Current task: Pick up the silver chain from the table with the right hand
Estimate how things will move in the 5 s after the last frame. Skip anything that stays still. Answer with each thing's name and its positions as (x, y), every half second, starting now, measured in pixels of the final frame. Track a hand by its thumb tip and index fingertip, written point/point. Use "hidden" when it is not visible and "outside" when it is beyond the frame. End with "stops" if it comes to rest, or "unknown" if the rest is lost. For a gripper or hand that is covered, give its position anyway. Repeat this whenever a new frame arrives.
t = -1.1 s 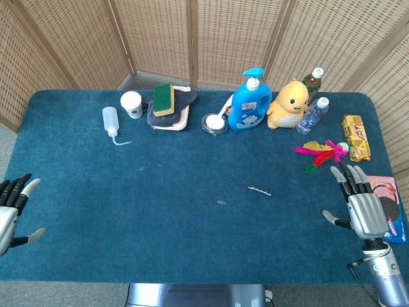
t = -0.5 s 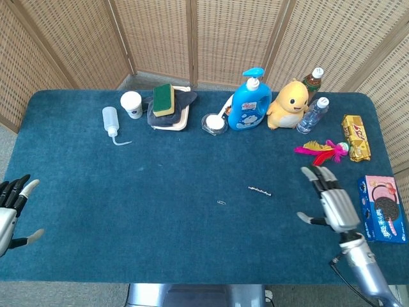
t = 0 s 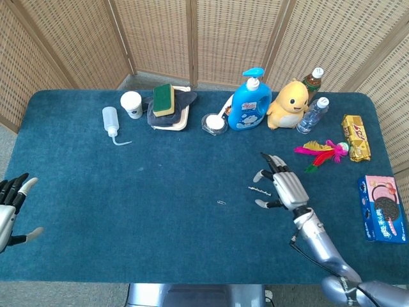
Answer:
right robot hand: (256, 201)/(254, 181) (247, 196)/(247, 182) (246, 195)/(247, 184) (247, 193)/(248, 185) (247, 193)/(247, 185) (246, 193)/(247, 187) (247, 191)/(248, 187) (248, 191)/(248, 189) (250, 193)/(249, 188) (251, 194)/(248, 182) (252, 194)/(250, 184)

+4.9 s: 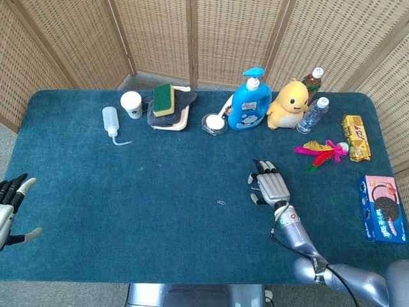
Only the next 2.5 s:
silver chain: (263, 191) (263, 191) (263, 191) (264, 191) (258, 192) (250, 194)
right robot hand: (252, 194)/(249, 184) (252, 193)/(251, 187) (253, 193)/(252, 189) (253, 192)/(253, 189) (248, 193)/(247, 190) (240, 196)/(239, 193)

